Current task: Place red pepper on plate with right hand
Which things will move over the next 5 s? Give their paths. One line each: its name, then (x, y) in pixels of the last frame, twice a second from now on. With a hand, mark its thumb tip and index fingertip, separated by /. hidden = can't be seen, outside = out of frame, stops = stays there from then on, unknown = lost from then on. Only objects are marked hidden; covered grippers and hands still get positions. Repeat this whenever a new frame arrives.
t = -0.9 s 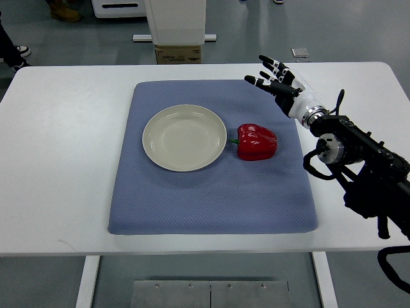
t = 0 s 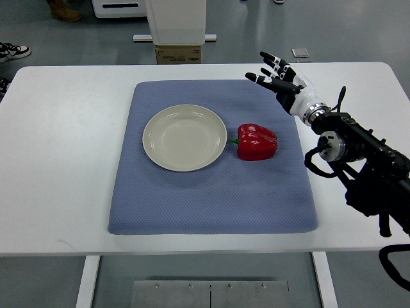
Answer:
red bell pepper: (256, 142) (256, 142) (256, 142) (256, 142) (256, 142) (256, 142) (256, 142) (256, 142) (256, 142) (252, 139) (232, 124)
right robot hand: (246, 75)/(261, 53) (265, 73)/(281, 51) (274, 71)/(290, 49) (273, 71)/(290, 48) (259, 90)/(266, 55) (247, 125)/(241, 84) (246, 150)/(232, 111) (251, 158)/(237, 120) (252, 159)/(238, 125) (248, 156)/(234, 124) (226, 140)/(214, 108)

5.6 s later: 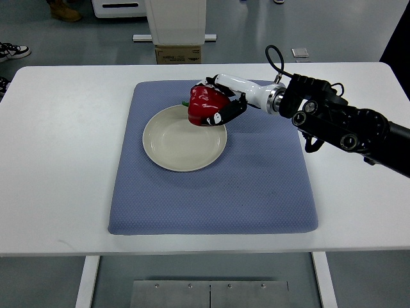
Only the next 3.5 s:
red bell pepper: (208, 105) (185, 115) (186, 125) (188, 132) (190, 137) stops
right robot hand: (202, 122)/(192, 89) (179, 131)/(170, 99) (180, 141)/(170, 109) (183, 148)/(174, 115) (184, 152)/(173, 115) (183, 123)/(176, 83) (240, 88)/(249, 57) (274, 90)/(290, 67)

